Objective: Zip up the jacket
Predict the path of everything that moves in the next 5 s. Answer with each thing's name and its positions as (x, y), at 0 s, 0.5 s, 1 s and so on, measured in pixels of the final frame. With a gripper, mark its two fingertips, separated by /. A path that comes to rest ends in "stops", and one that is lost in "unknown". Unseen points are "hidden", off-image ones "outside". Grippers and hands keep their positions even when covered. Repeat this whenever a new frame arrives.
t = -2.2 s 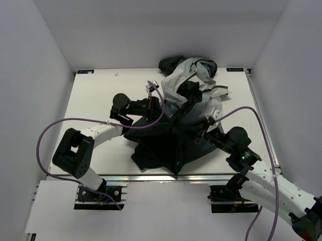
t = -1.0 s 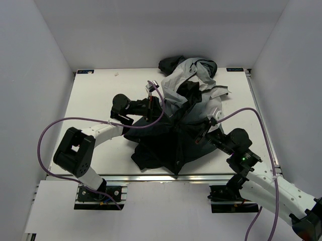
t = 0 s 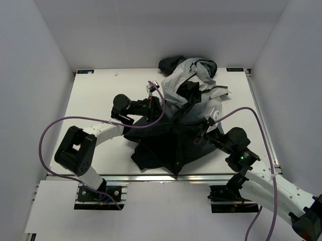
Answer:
robot's left gripper: (173, 122)/(172, 122) (173, 122)/(172, 122) (173, 122)/(172, 122) (173, 121)/(172, 121) (173, 120)/(173, 120) (170, 129)/(170, 129) (170, 137)/(170, 137) stops
robot's right gripper: (178, 125)/(179, 124) (179, 123)/(179, 122) (179, 121)/(179, 120) (179, 116)/(180, 115) (181, 114)/(181, 113) (178, 118)/(178, 118) (178, 125)/(184, 123) (178, 125)/(191, 115) (169, 145)/(177, 128) (170, 142)/(174, 130) (170, 143)/(173, 132)

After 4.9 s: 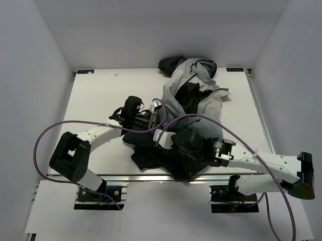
robot's left gripper: (169, 139)/(170, 139) (169, 140)/(169, 139) (168, 141)/(168, 140) (168, 141)/(168, 140) (168, 141)/(168, 140) (168, 136)/(168, 136) (155, 123)/(165, 126) (159, 129)/(165, 131) (166, 140)/(172, 140) (165, 141)/(173, 140) (170, 138)/(172, 138)
robot's right gripper: (170, 143)/(173, 131) (170, 141)/(171, 135) (170, 141)/(171, 138) (170, 142)/(170, 139) (170, 138)/(170, 138) (171, 131)/(171, 131) (172, 126)/(172, 126) (168, 128)/(168, 128) (168, 136)/(168, 136) (170, 135)/(170, 135) (171, 134)/(171, 134)

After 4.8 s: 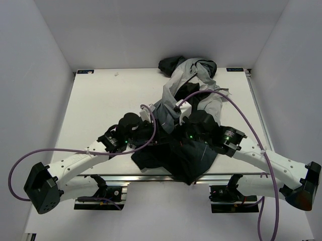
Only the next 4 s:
robot's left gripper: (168, 139)/(174, 139) (171, 137)/(171, 137) (163, 140)/(163, 140) (148, 151)/(148, 151) (142, 153)/(142, 153) (141, 150)/(141, 150) (133, 143)/(150, 137) (115, 114)/(128, 105) unknown
robot's right gripper: (170, 134)/(170, 134) (171, 133)/(171, 133) (176, 125)/(176, 125) (190, 106)/(190, 106) (213, 77)/(213, 77) (221, 68)/(221, 68) (219, 70)/(234, 70) (224, 90)/(240, 95) unknown

